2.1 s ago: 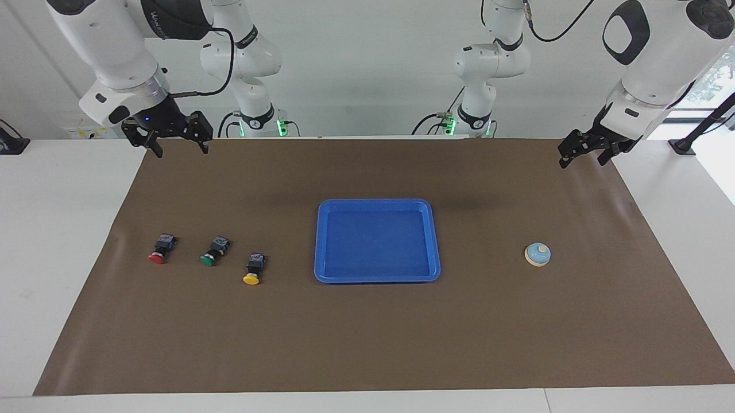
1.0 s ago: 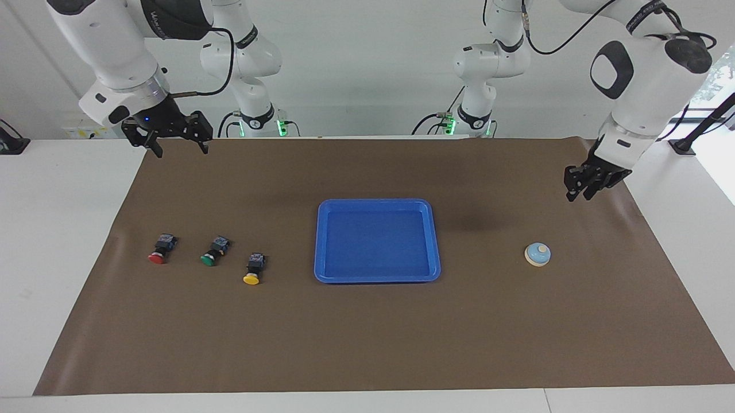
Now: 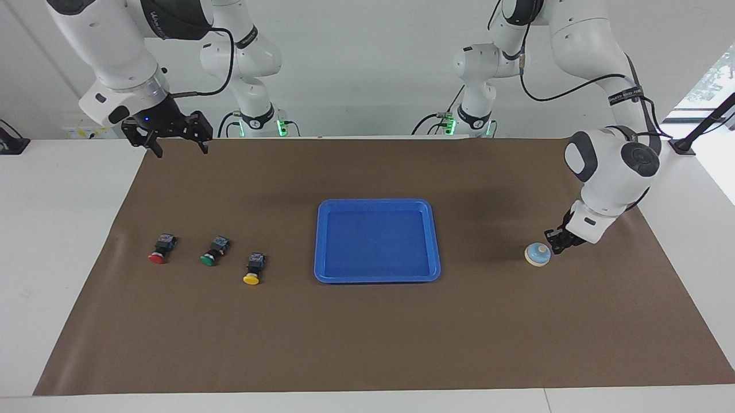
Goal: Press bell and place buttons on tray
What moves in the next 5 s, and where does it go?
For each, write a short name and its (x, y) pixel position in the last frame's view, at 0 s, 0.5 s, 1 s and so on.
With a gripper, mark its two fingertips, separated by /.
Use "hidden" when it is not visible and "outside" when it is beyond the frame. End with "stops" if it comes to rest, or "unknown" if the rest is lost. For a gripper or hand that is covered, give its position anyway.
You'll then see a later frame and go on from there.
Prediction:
robot's left gripper: (558, 249)/(559, 249) (551, 247)/(551, 247) (547, 248)/(548, 248) (552, 242)/(552, 242) (568, 193)/(584, 191) (563, 171)/(599, 168) (562, 169)/(598, 166) (558, 166)/(593, 162) stops
robot's right gripper: (162, 154)/(204, 150) (162, 154)/(204, 150) (162, 154)/(204, 150) (162, 154)/(204, 150) (162, 154)/(204, 150) (162, 154)/(204, 150) (162, 154)/(204, 150) (161, 153)/(203, 150) (184, 172)/(225, 170) (219, 229)/(256, 228) (234, 258)/(267, 258)

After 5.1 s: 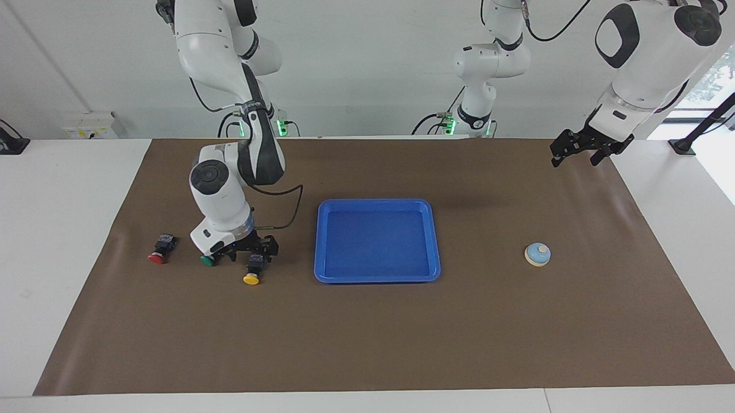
yellow push button: (254, 270) (254, 270) (253, 270) (259, 267) (310, 243) (341, 238) stops
robot's right gripper: (235, 259)/(268, 260) (238, 261)/(269, 262) (249, 262)/(262, 263) (263, 255)/(277, 255) (328, 226)/(343, 227) (334, 234)/(348, 235) (334, 235)/(347, 236) (326, 229)/(356, 232) (266, 225)/(300, 232) (194, 235)/(228, 243) (193, 242)/(225, 249)

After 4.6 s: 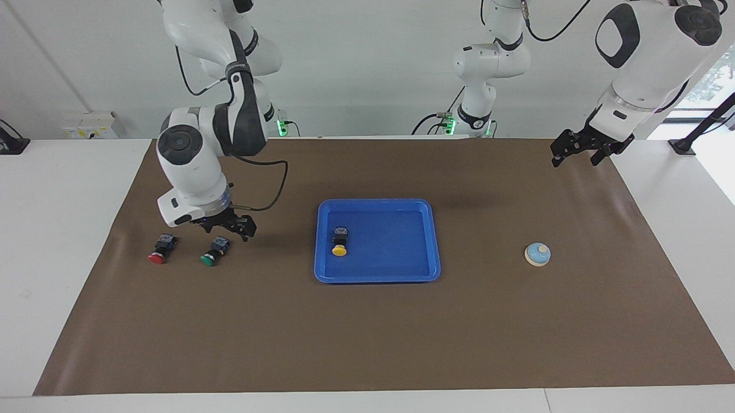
green push button: (215, 251) (215, 251) (215, 251) (214, 251) (246, 245) (292, 232) (338, 225) (366, 230) (371, 237) stops
robot's right gripper: (189, 237)/(221, 245) (196, 243)/(226, 250) (203, 244)/(231, 250) (212, 247)/(225, 250) (241, 240)/(255, 243) (308, 222)/(323, 224) (353, 221)/(367, 222) (363, 234)/(377, 235) (364, 232)/(380, 234) (346, 229)/(376, 236) (247, 228)/(281, 236)

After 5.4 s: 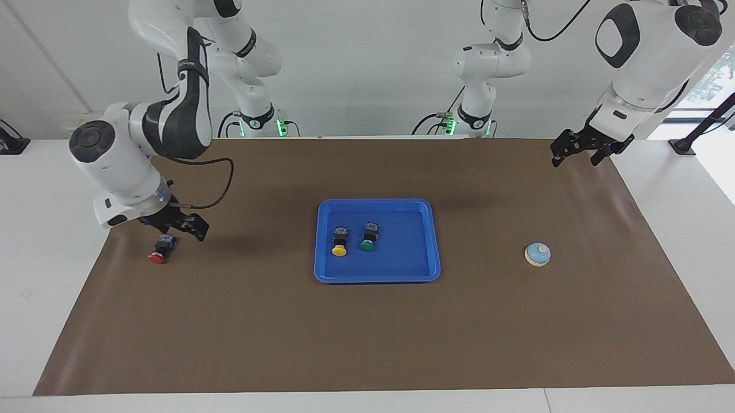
red push button: (162, 249) (162, 249) (162, 249) (160, 248) (174, 249) (237, 240) (335, 222) (379, 220) (396, 231) (402, 231) (403, 231)
robot's left gripper: (558, 163)/(594, 160) (558, 163)/(594, 160) (558, 163)/(594, 160) (558, 163)/(594, 160) (558, 163)/(594, 160) (558, 163)/(594, 160) (558, 163)/(594, 160) (558, 163)/(594, 160) (558, 163)/(594, 160) (557, 163)/(594, 161) (568, 173)/(582, 172)
robot's right gripper: (158, 230)/(191, 238) (147, 237)/(177, 245) (145, 236)/(173, 245) (157, 243)/(172, 247) (168, 245)/(181, 248) (239, 235)/(254, 238) (335, 210)/(350, 210) (379, 219)/(393, 220) (391, 229)/(405, 229) (395, 228)/(409, 227) (369, 227)/(401, 230)

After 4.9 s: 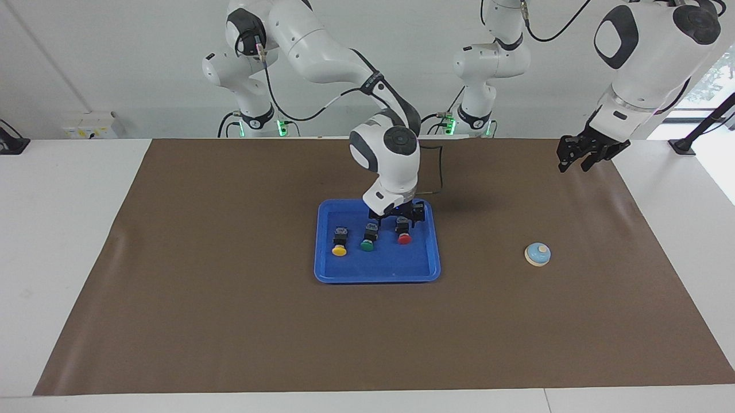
robot's left gripper: (565, 169)/(585, 168) (568, 207)/(568, 207) (560, 227)/(560, 227) (560, 226)/(560, 226) (561, 229)/(562, 229) (561, 232)/(561, 232) (559, 232)/(560, 232) (556, 237)/(557, 237) (550, 238)/(550, 238) (549, 241)/(550, 241) (548, 247)/(548, 247)
robot's right gripper: (376, 226)/(407, 228) (304, 234)/(338, 240) (217, 219)/(254, 220) (166, 176)/(207, 174) (156, 146)/(198, 144) stops

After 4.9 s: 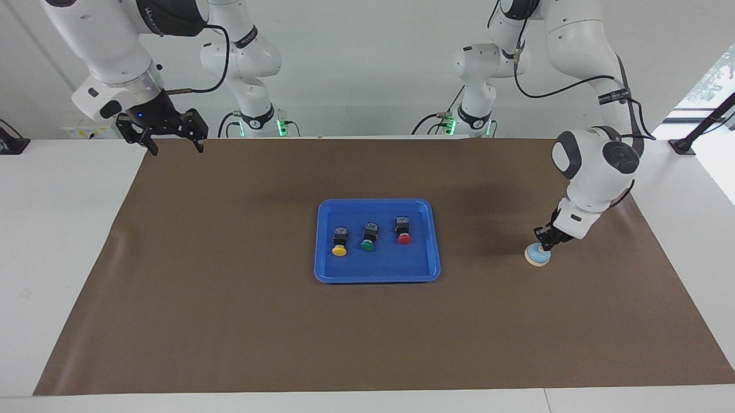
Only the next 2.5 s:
robot's left gripper: (548, 246)/(548, 246) (547, 249)/(548, 249) (555, 232)/(555, 232) (567, 177)/(591, 173) (566, 155)/(602, 151) (561, 158)/(597, 154)

